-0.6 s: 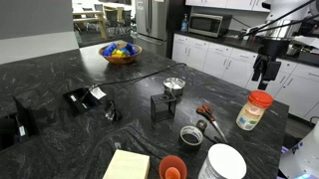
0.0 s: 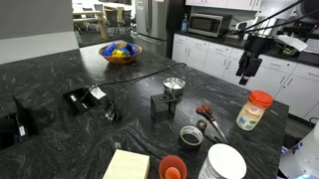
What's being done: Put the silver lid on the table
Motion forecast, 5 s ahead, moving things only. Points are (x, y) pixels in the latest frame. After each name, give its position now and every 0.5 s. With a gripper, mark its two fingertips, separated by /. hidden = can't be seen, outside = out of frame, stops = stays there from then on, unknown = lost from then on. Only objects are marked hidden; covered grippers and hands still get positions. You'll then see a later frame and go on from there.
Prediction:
silver lid: (174, 83) (174, 83) (174, 83) (174, 83) (174, 83) (174, 83) (174, 83) (174, 82) (173, 80) (173, 79) (179, 72)
gripper: (239, 76)/(243, 84) (213, 72)/(213, 80) (212, 72)/(212, 80) (198, 70)/(195, 78) (184, 72)/(181, 81) (180, 74)/(175, 82) (180, 77)/(174, 85) (177, 79)/(174, 84) (175, 82)/(175, 82) (176, 79)/(176, 80) (180, 71)/(180, 71)

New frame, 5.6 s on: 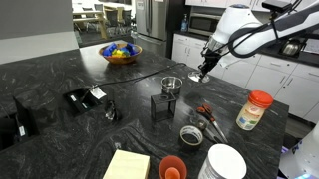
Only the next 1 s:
silver lid: (199, 77) (207, 84) (215, 91)
gripper: (202, 77)/(202, 77) (215, 87)/(215, 87) (217, 90)/(217, 90)

